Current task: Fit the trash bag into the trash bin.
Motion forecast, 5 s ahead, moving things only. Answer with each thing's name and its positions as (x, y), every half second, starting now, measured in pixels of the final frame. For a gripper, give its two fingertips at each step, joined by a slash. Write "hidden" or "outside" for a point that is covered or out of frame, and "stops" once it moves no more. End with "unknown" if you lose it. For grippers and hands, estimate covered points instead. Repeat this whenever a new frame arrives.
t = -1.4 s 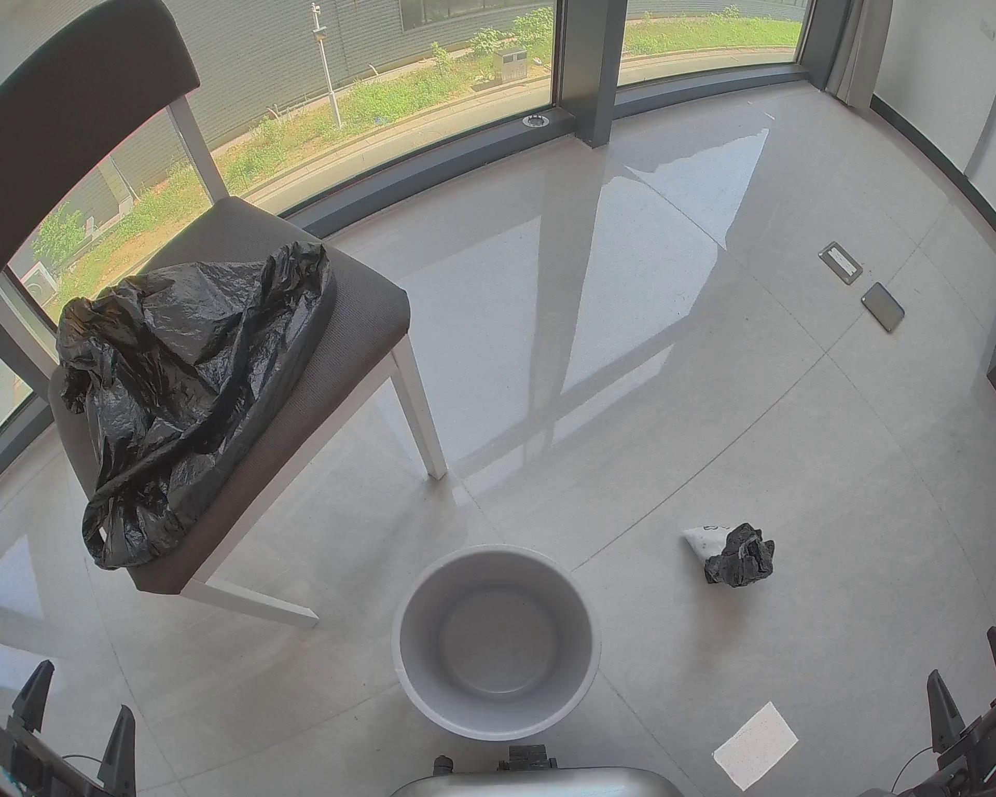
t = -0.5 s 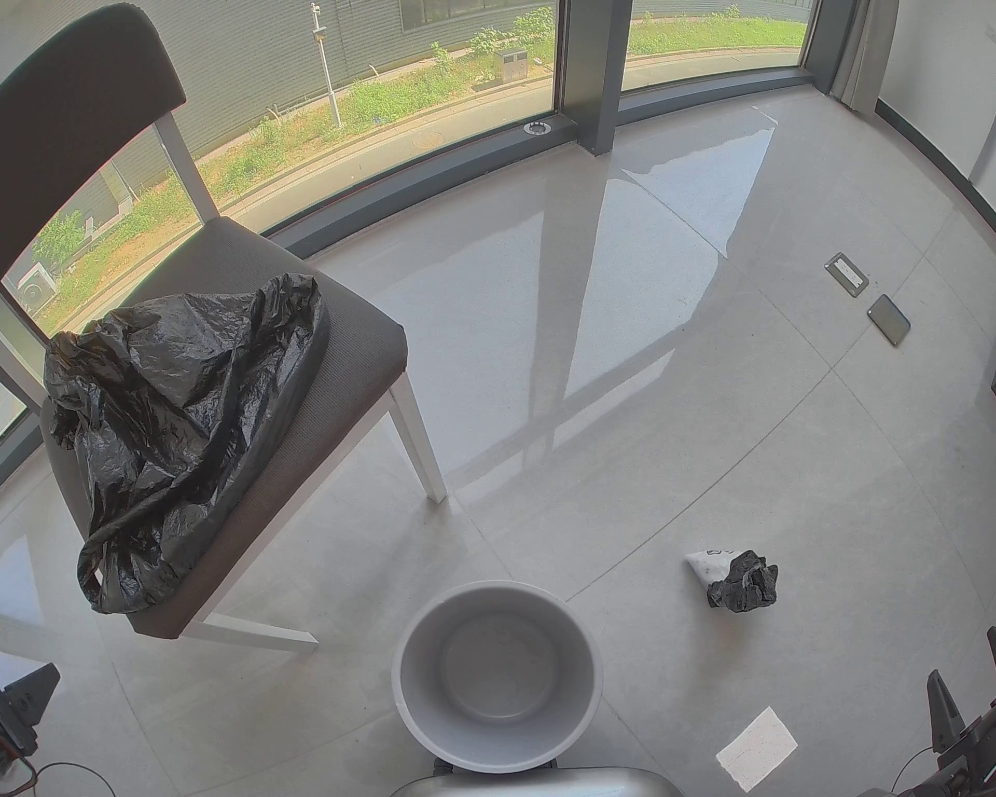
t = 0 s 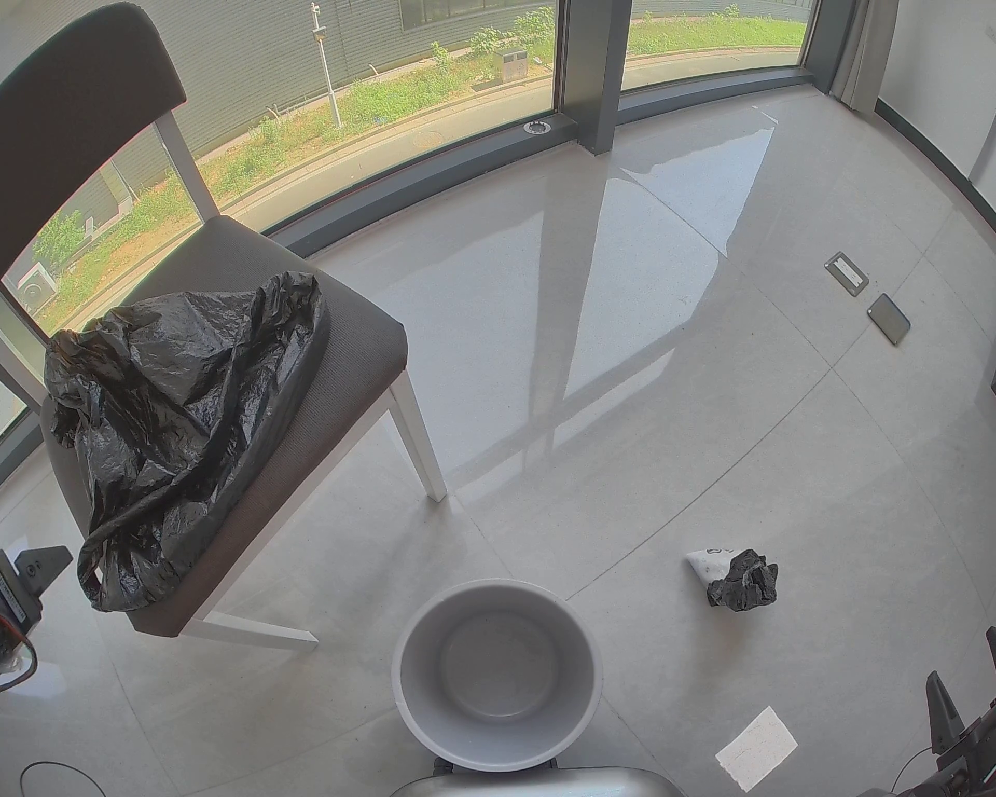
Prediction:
black trash bag: (180, 425) (180, 425) (180, 425) (180, 425) (179, 427) (178, 429) (192, 409) (211, 384) (245, 386) (327, 371) (431, 373)
robot's left gripper: (29, 611)/(71, 559) (52, 599)/(99, 555) (66, 596)/(107, 545) (77, 594)/(115, 542) (88, 599)/(125, 545) (107, 576)/(119, 560) (108, 545)/(111, 542) (99, 451)/(102, 451) (156, 427)/(160, 429) (268, 349)/(274, 351) (412, 231)/(422, 230)
robot's right gripper: (935, 672)/(989, 632) (935, 672)/(988, 632) (935, 672)/(989, 632) (935, 672)/(989, 632) (935, 672)/(989, 632) (935, 672)/(989, 632) (934, 673)/(988, 632) (931, 676)/(986, 633) (971, 618)/outside (880, 517)/(923, 500) (743, 520)/(799, 492)

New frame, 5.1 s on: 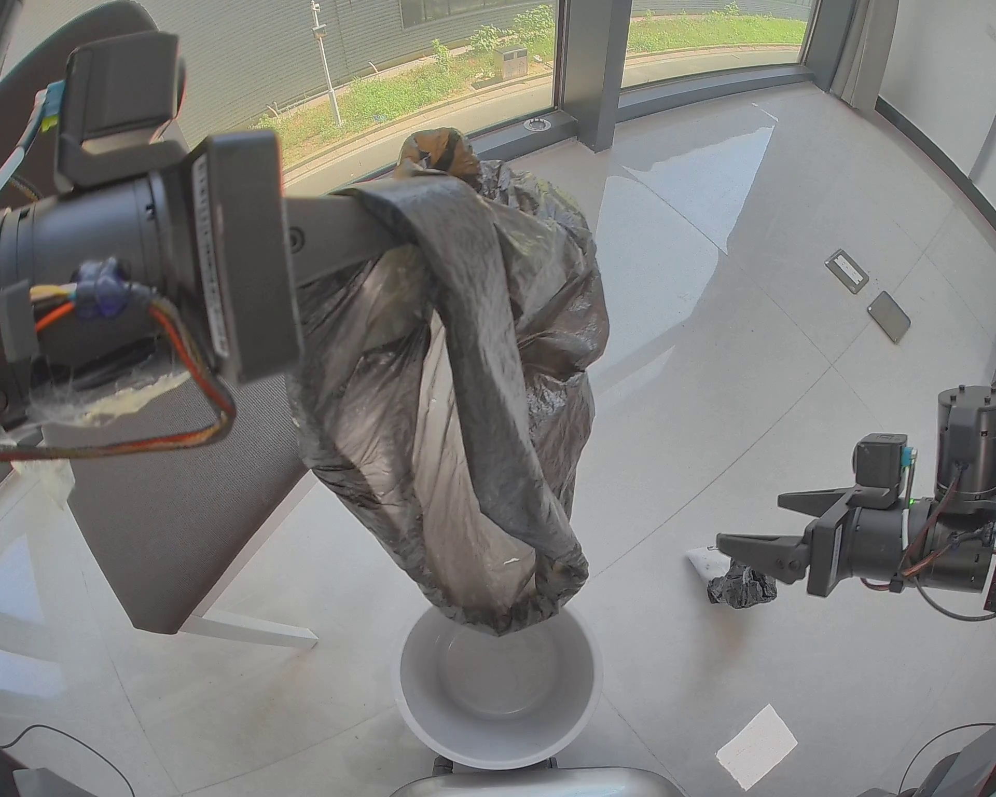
black trash bag: (453, 375) (483, 317) (514, 260) (534, 297) (548, 397) (562, 497) (521, 602) (500, 674) (518, 681) (530, 675) (537, 680)
robot's left gripper: (427, 225)/(437, 224) (483, 125)/(493, 123) (529, 61)/(539, 58) (552, 30)/(562, 27) (552, 33)/(562, 30) (527, 252)/(537, 252) (380, 619)/(388, 624) (362, 709)/(369, 713) (388, 700)/(395, 702) (399, 682)/(406, 684) (350, 720)/(357, 722)
robot's right gripper: (721, 540)/(780, 504) (638, 559)/(702, 497) (568, 496)/(643, 443) (539, 462)/(617, 417) (576, 443)/(580, 441) (628, 611)/(631, 607) (665, 724)/(668, 720) (659, 762)/(661, 758) (671, 730)/(674, 728) (715, 759)/(717, 756) (695, 720)/(698, 717)

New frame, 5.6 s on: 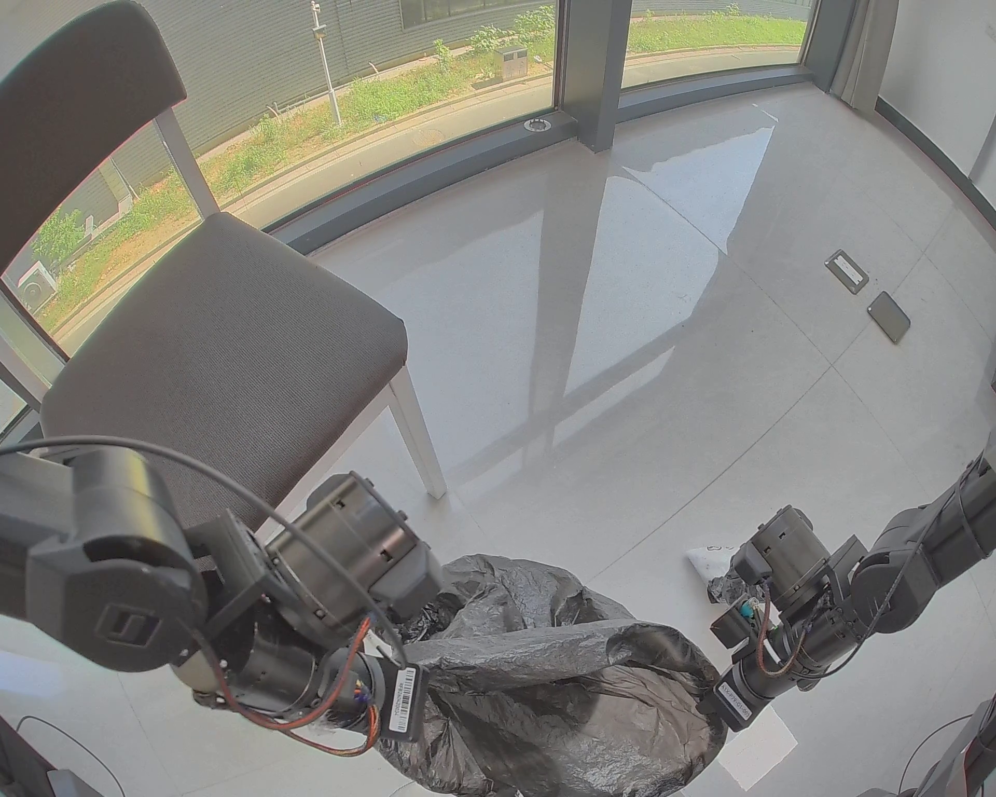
black trash bag: (545, 685) (566, 677) (553, 665) (538, 683) (541, 699) (544, 715) (548, 682) (543, 669) (525, 664) (514, 667) (510, 671)
robot's left gripper: (389, 709)/(396, 710) (415, 660)/(421, 660) (366, 668)/(371, 668) (351, 680)/(356, 680) (325, 724)/(330, 725) (325, 753)/(331, 754) (351, 671)/(356, 670) (327, 644)/(332, 643) (301, 651)/(306, 650) (290, 646)/(355, 638) (380, 634)/(475, 627)
robot's right gripper: (702, 709)/(704, 707) (739, 707)/(742, 705) (716, 642)/(719, 640) (745, 683)/(748, 680) (733, 678)/(735, 675) (742, 721)/(744, 719) (701, 627)/(704, 625) (681, 586)/(684, 584) (630, 560)/(638, 553) (618, 574)/(676, 529) (665, 598)/(722, 545)

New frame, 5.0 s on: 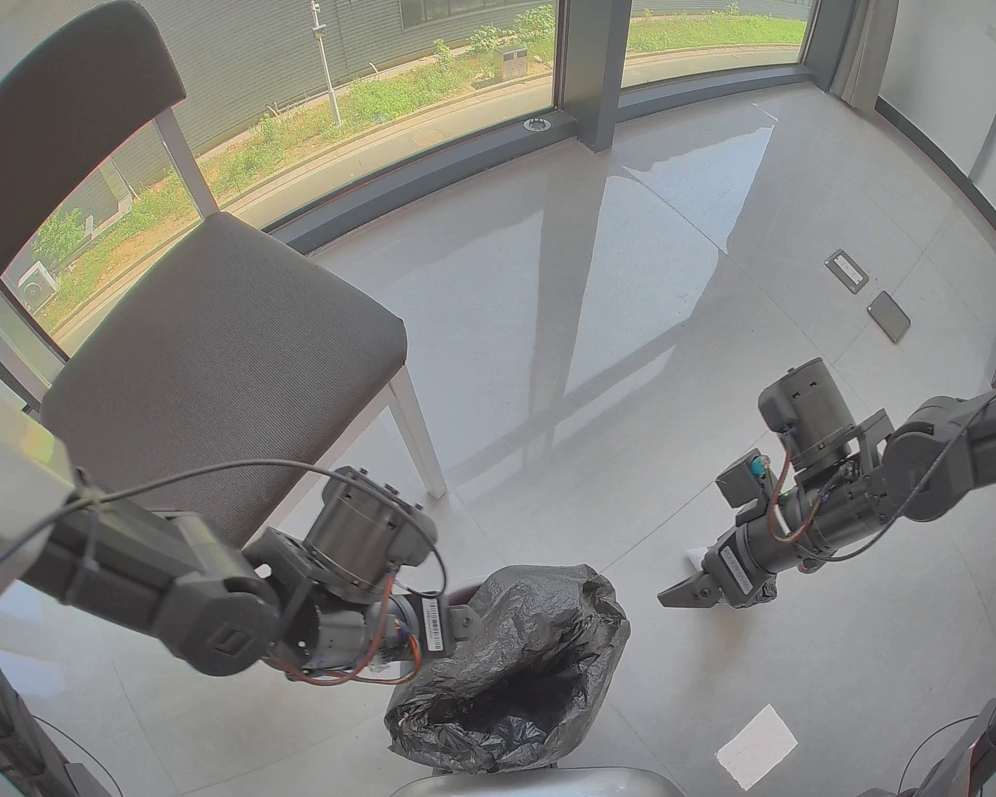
black trash bag: (510, 671) (510, 671) (510, 671) (514, 674) (514, 674) (512, 673) (499, 673) stops
robot's left gripper: (380, 634)/(475, 627) (416, 626)/(500, 620) (432, 630)/(512, 625) (451, 645)/(532, 644) (470, 648)/(518, 648) (475, 635)/(479, 635) (421, 631)/(425, 631) (383, 617)/(386, 617) (345, 619)/(404, 613) (349, 649)/(430, 650) (368, 670)/(450, 684)
robot's right gripper: (665, 598)/(722, 545) (702, 582)/(759, 529) (705, 573)/(763, 521) (707, 566)/(766, 515) (707, 564)/(766, 513) (707, 555)/(766, 506) (703, 545)/(762, 498) (698, 540)/(757, 494) (697, 540)/(756, 494) (696, 540)/(755, 494) (697, 549)/(756, 501)

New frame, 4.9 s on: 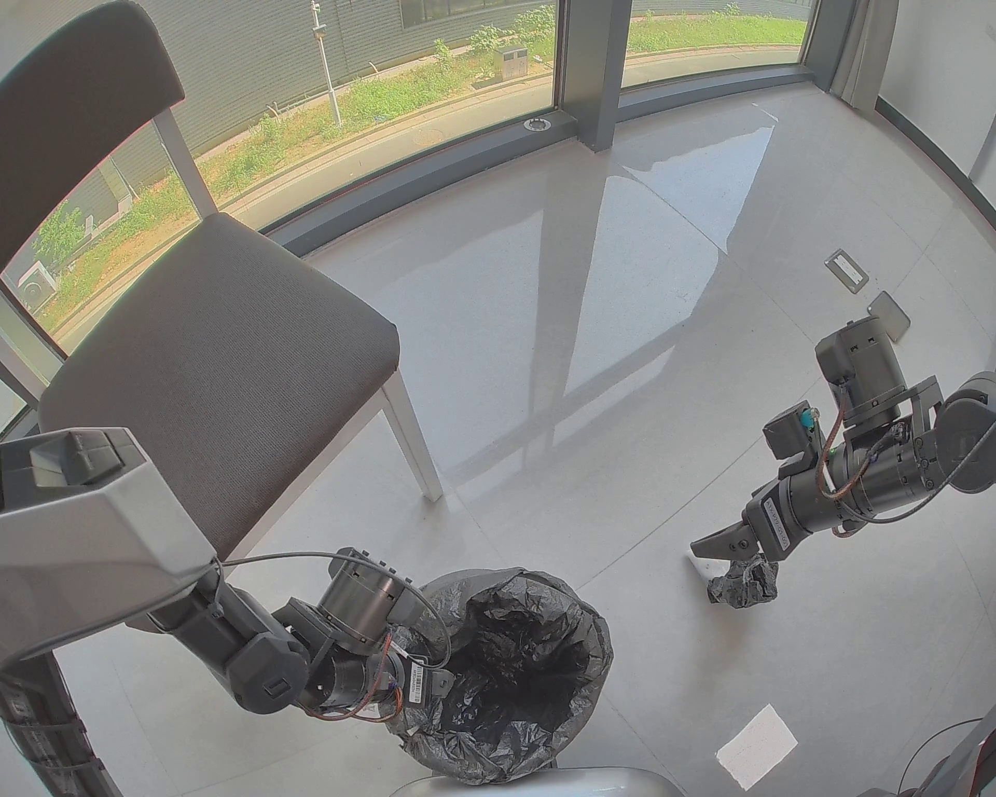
black trash bag: (496, 674) (498, 675) (496, 674) (493, 672) (492, 672) (492, 673) (499, 672) (511, 672) (524, 671) stops
round gray trash bin: (496, 673) (496, 673) (496, 673) (496, 673) (496, 673) (496, 673) (503, 672) (514, 672) (525, 671) stops
robot's left gripper: (366, 669)/(449, 683) (377, 673)/(430, 681) (393, 674)/(402, 676) (389, 667)/(397, 668) (356, 663)/(433, 672) (347, 658)/(427, 669) (388, 666)/(392, 666) (383, 665)/(387, 666) (351, 657)/(428, 666) (351, 658)/(425, 668) (386, 664)/(390, 664)

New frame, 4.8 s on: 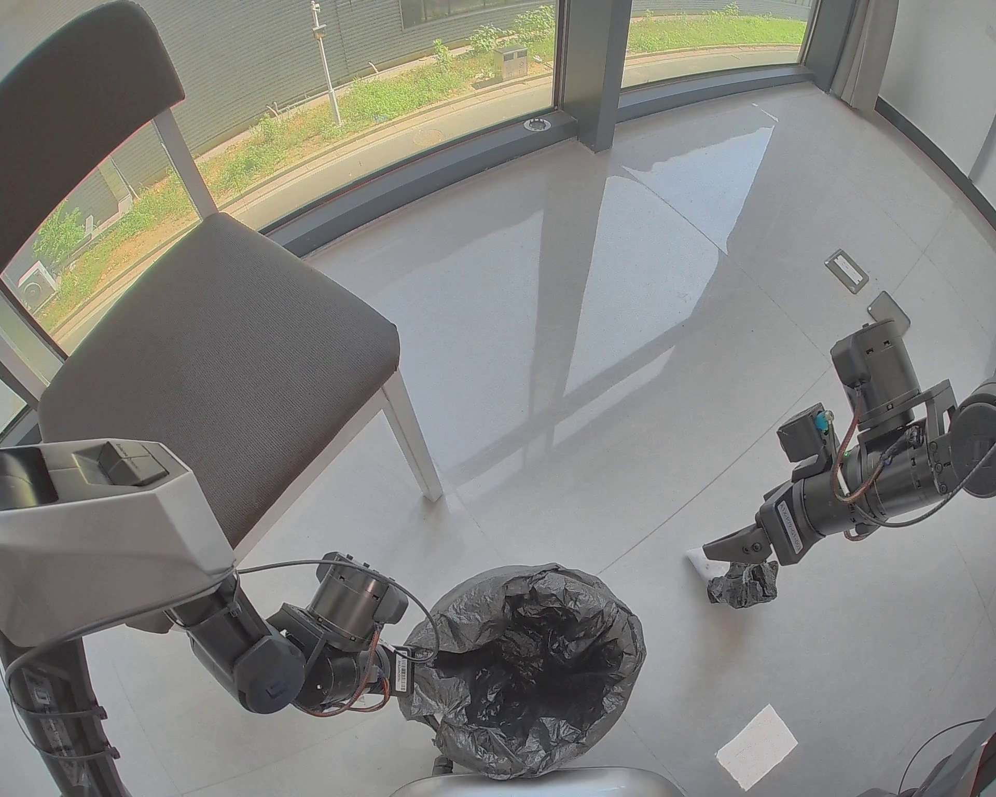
black trash bag: (523, 671) (523, 671) (523, 671) (526, 671) (526, 671) (526, 671) (515, 654) (517, 637) (484, 627) stops
round gray trash bin: (528, 671) (528, 671) (528, 671) (528, 671) (528, 671) (528, 671) (517, 654) (518, 638) (486, 629) stops
robot's left gripper: (385, 664)/(391, 664) (386, 659)/(390, 659) (404, 655)/(407, 656) (401, 652)/(408, 653) (367, 651)/(447, 651) (387, 659)/(442, 660) (410, 661)/(419, 661) (412, 640)/(421, 640) (381, 637)/(389, 637) (347, 626)/(406, 622) (332, 611)/(410, 605)

